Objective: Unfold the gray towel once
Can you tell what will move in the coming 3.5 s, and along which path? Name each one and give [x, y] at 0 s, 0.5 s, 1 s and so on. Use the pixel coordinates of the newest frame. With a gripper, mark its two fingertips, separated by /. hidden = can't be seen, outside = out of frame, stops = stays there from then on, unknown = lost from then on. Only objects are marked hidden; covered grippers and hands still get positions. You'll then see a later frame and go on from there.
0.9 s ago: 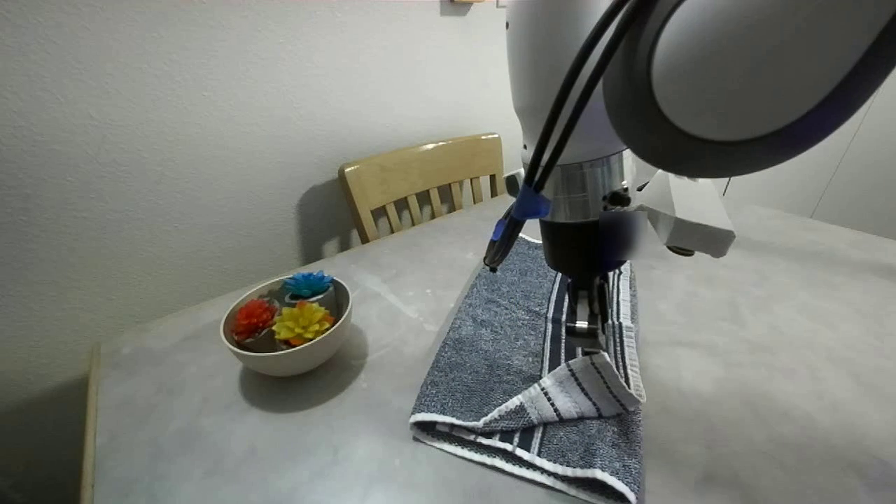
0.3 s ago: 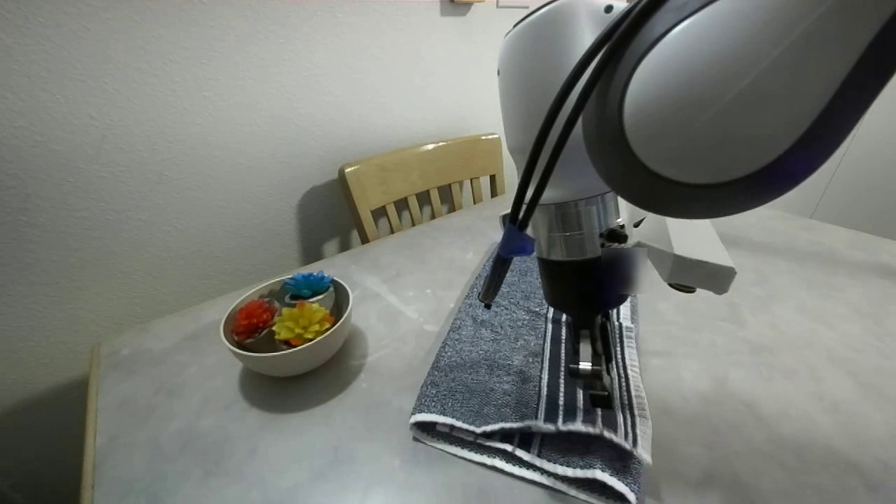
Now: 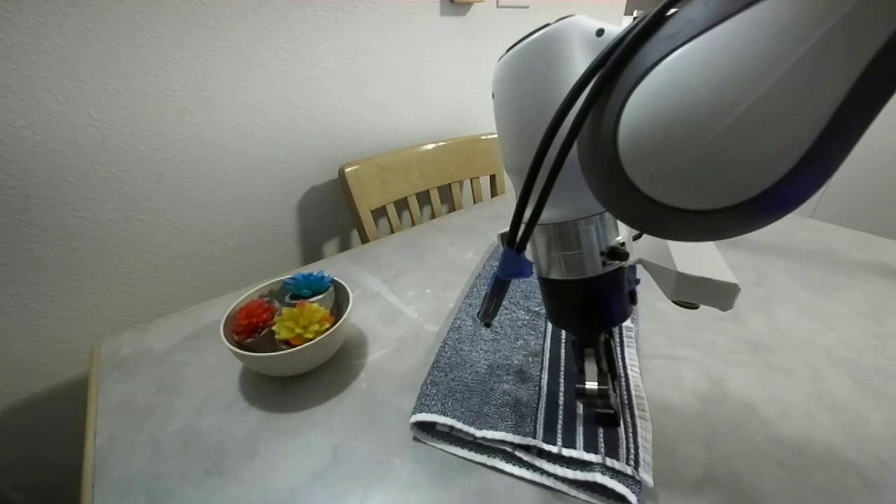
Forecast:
robot gripper: [606, 426]/[603, 410] [606, 427]/[605, 412] [581, 433]/[602, 424] [568, 380]/[593, 378] [563, 312]/[591, 315] [565, 273]/[593, 287] [578, 340]/[601, 326] [584, 391]/[604, 365]

